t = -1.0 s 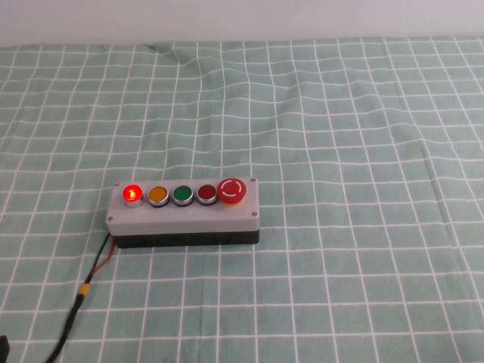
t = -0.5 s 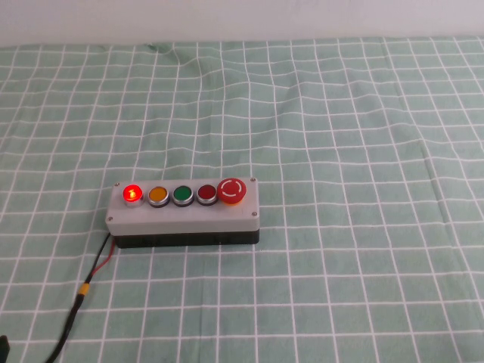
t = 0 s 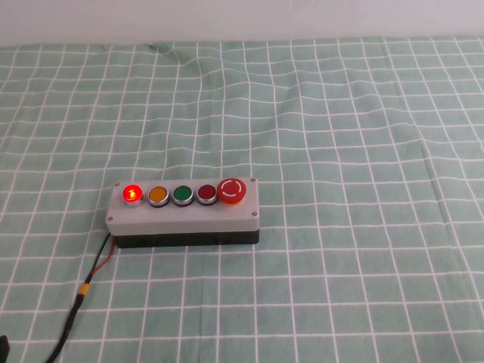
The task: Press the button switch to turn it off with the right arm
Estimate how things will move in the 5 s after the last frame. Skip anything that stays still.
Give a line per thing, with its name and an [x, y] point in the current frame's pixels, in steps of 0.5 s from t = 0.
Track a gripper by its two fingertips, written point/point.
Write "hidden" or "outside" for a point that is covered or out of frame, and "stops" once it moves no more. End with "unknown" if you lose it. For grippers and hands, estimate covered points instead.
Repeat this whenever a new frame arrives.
black robot gripper: outside outside outside outside outside outside [300, 158]/[297, 152] [175, 171]/[172, 165] [133, 201]/[131, 195] [106, 154]/[102, 148] outside

